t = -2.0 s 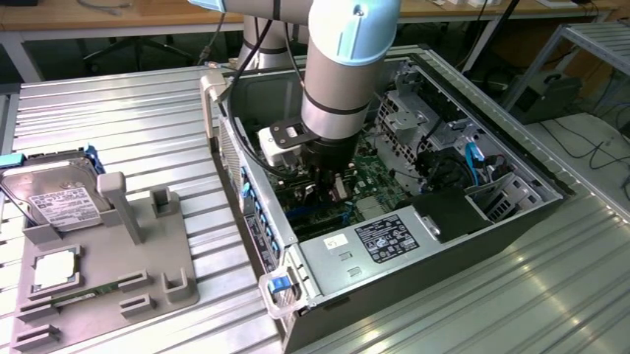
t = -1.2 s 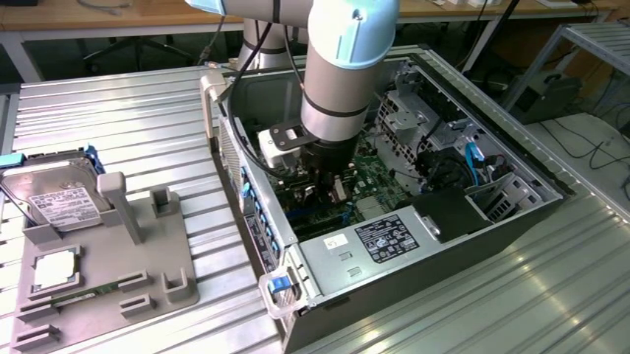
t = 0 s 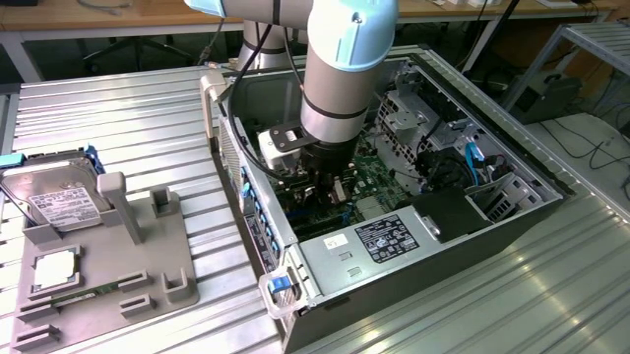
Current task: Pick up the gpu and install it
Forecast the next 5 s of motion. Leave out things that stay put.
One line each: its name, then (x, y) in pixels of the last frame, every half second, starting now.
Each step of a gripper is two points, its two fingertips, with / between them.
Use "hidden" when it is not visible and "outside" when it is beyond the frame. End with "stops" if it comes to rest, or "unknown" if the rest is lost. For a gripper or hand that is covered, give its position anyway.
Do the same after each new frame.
gripper: (313, 195)/(318, 204) (313, 195)/(318, 204) (312, 196)/(317, 205) (312, 197)/(317, 206) (312, 198)/(317, 207) (312, 198)/(317, 207) (312, 197)/(317, 206) (312, 194)/(318, 206) (313, 190)/(319, 203) (314, 184)/(321, 197) (316, 176)/(323, 190)

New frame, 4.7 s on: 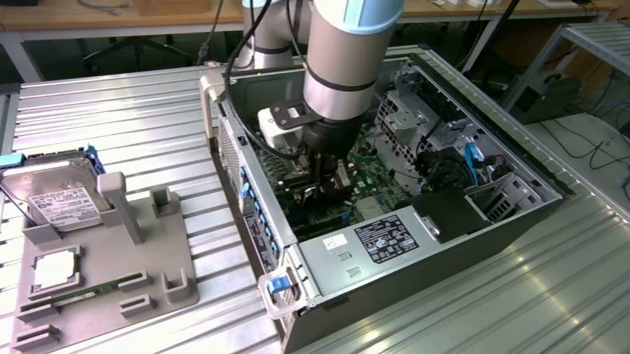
gripper: (315, 181)/(321, 194) (316, 175)/(323, 188) (318, 179)/(321, 184) (319, 181)/(320, 182) (319, 181)/(320, 182) (319, 181)/(320, 182) (319, 181)/(320, 182) (314, 183)/(315, 183) (310, 184)/(310, 184) (307, 185)/(307, 185) (301, 186)/(301, 186)

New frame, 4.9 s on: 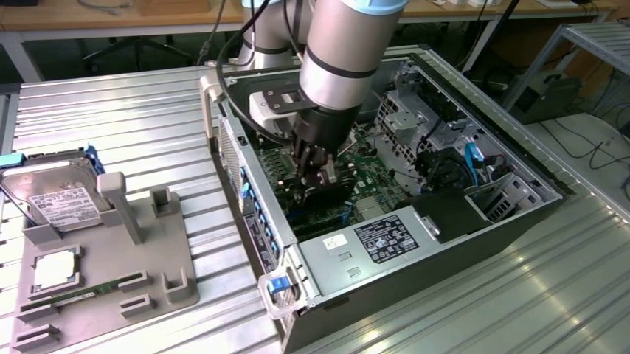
gripper: (301, 186)/(302, 186) (298, 184)/(298, 184) (295, 185)/(295, 185) (290, 187)/(290, 187) (288, 188)/(288, 188) (287, 188)/(288, 189) (287, 190)/(287, 190) stops

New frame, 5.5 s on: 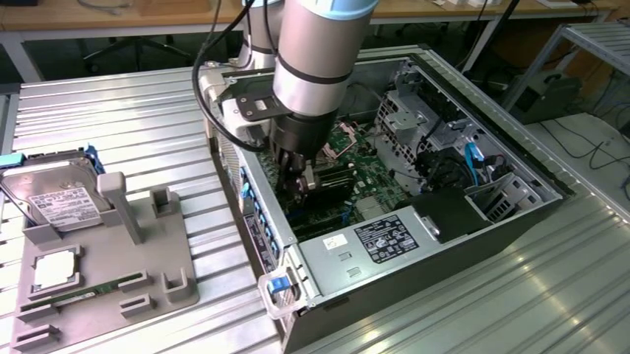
gripper: (284, 191)/(285, 192) (285, 187)/(285, 188) (285, 183)/(286, 183) (284, 180)/(285, 180) (282, 178)/(283, 179) (280, 177)/(280, 177) (275, 175)/(275, 175) stops

